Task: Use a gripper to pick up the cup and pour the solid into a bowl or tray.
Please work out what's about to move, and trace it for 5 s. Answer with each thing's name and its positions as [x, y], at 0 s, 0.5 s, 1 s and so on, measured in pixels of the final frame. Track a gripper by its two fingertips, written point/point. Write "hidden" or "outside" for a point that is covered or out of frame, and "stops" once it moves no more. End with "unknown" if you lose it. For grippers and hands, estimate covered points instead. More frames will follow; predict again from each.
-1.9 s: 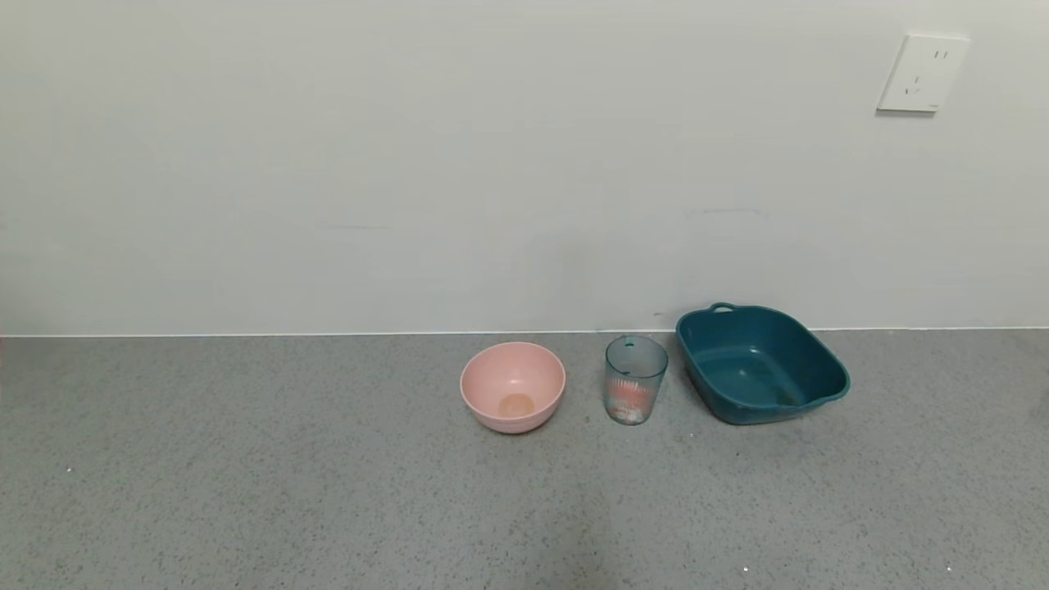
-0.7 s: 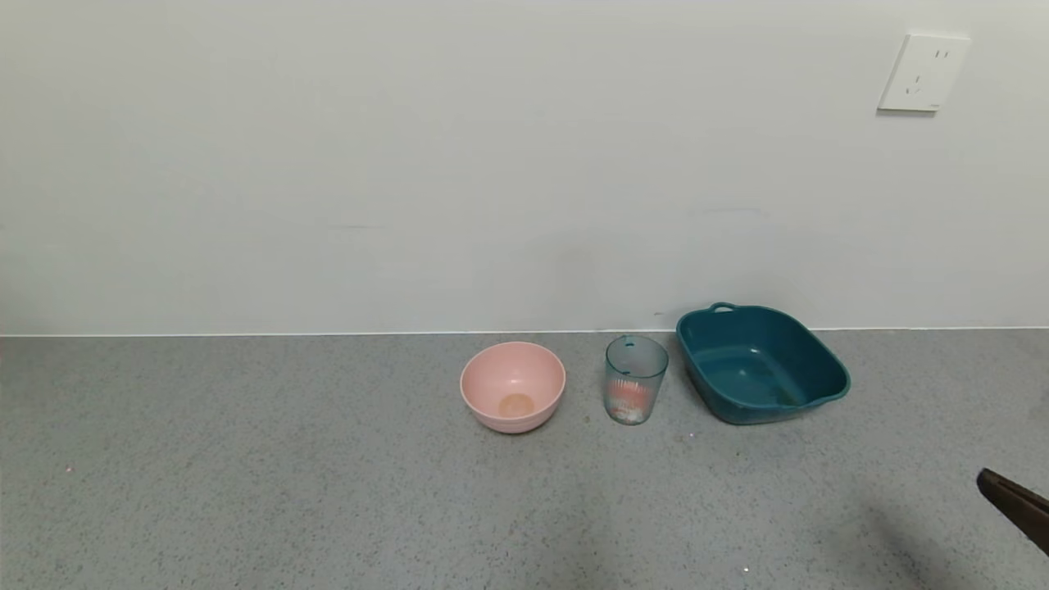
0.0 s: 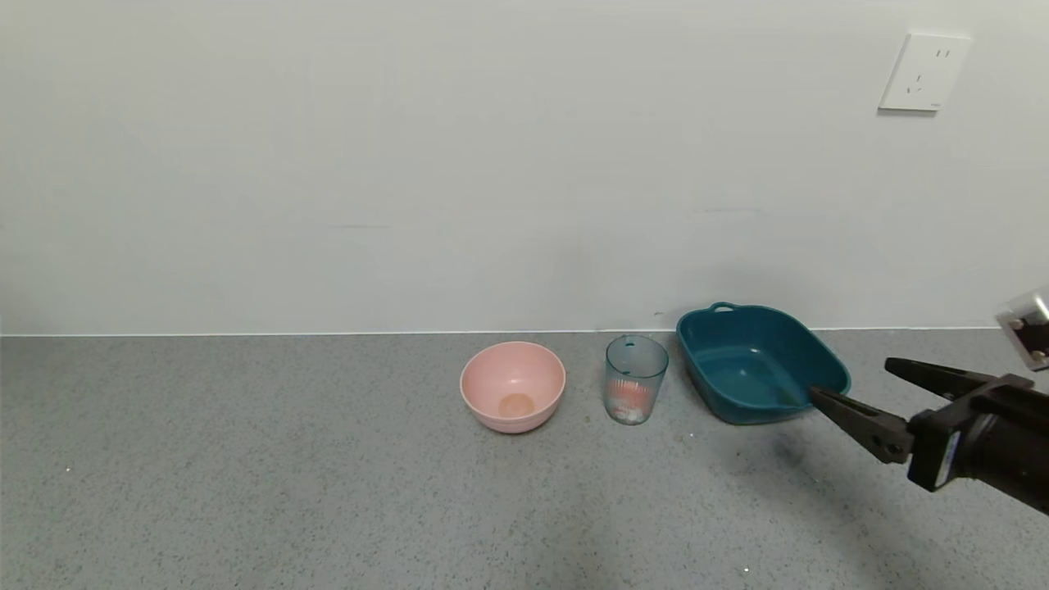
robot's right gripper: [827, 396]/[901, 368] [720, 379]/[786, 351] [674, 384]/[736, 359] [649, 398]/[707, 374] [632, 404]/[688, 381] [620, 401]/[674, 380] [612, 397]/[664, 377] [607, 389]/[657, 371] stops

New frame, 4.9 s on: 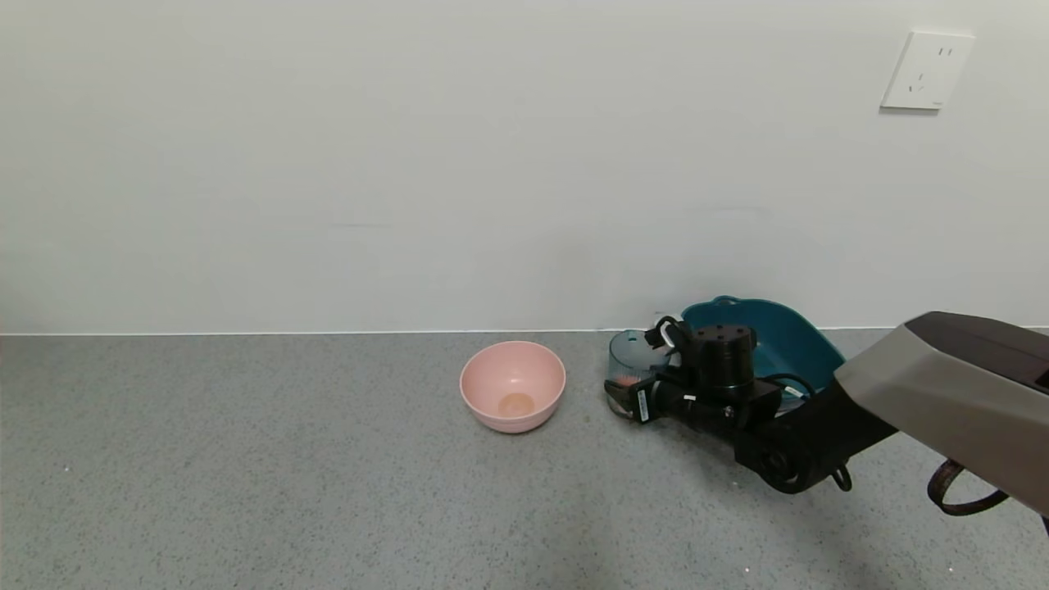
translucent blue cup: [636, 374] [636, 370] [630, 357] [627, 331] [621, 308] [612, 299] [598, 294] [583, 295] [570, 299] [564, 301] [558, 303]
pink and white beads: [631, 392] [631, 389] [626, 377] [624, 352] [623, 331] hidden hidden hidden hidden hidden hidden
robot's right gripper: [609, 384]/[654, 368] [611, 381]/[651, 367] [605, 371]/[647, 354] [606, 348]/[651, 324] [600, 336]/[642, 298] [608, 329]/[642, 284] [601, 310]/[625, 261] [591, 312]/[604, 261] [580, 315]/[581, 264] [573, 316]/[559, 267] [574, 314]/[548, 269]

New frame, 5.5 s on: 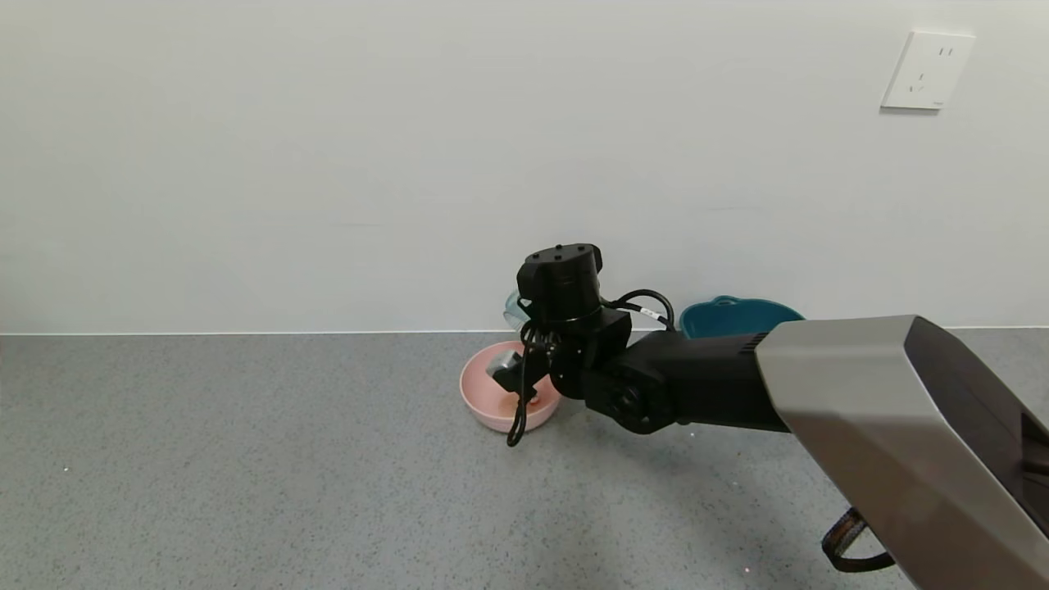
translucent blue cup: [552, 305] [550, 299] [549, 297] [541, 291] [543, 280] [556, 269] [576, 261] [608, 285] [625, 332] [633, 381] [641, 393]
robot's right gripper: [572, 314]/[537, 276] [570, 305]/[527, 274] [568, 299]/[522, 273] [564, 296]/[515, 275] [563, 290]/[517, 262] [567, 282]/[544, 233] [581, 270]/[593, 214] [603, 295]/[644, 252] [618, 348]/[672, 323] [609, 386]/[666, 369] [620, 397]/[675, 383]

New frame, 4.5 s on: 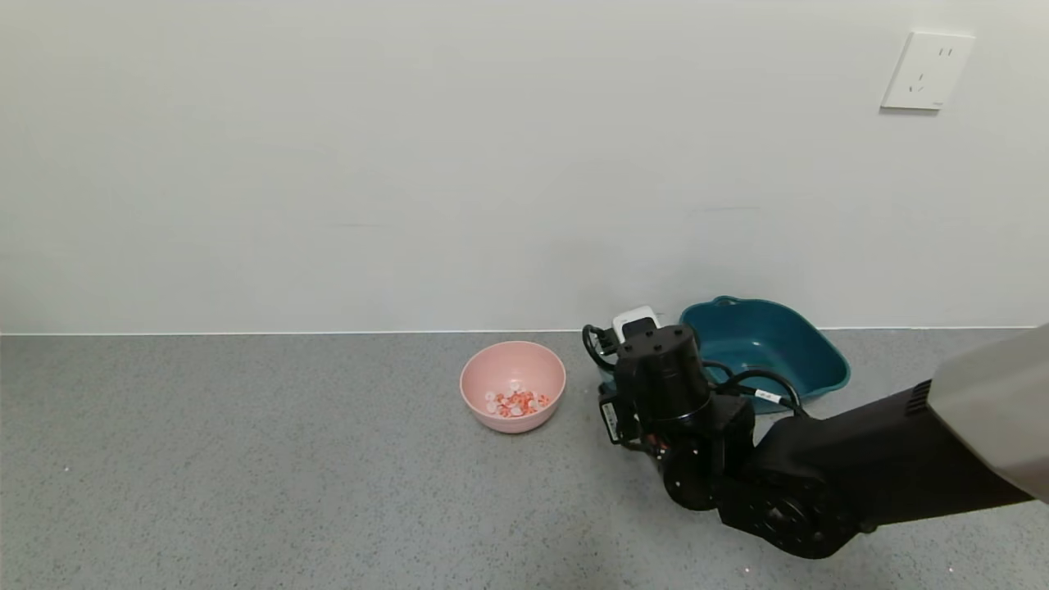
translucent blue cup: [633, 380] [640, 392] [645, 399] [647, 404] [646, 410] [647, 411] [650, 410] stops
robot's right gripper: [610, 385]/[666, 368] [619, 397]/[675, 382] [625, 403]/[679, 391] [630, 409]/[684, 397] [628, 418]/[681, 406] [627, 421]/[682, 408] [619, 424]/[682, 408] [622, 418]/[688, 402] [623, 414]/[691, 399] stops

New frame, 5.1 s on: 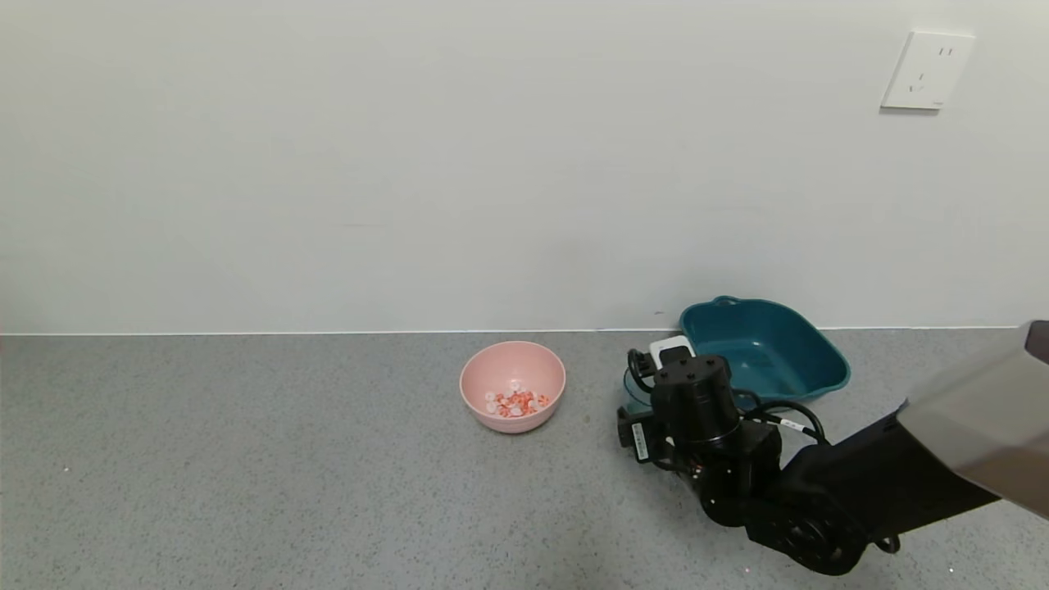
robot's right gripper: [625, 410]/[695, 394] [629, 400]/[700, 385] [632, 392]/[706, 377] [643, 369]/[722, 347] [694, 369]/[783, 344] [778, 412]/[880, 384] [918, 480]/[1037, 444] outside outside outside outside

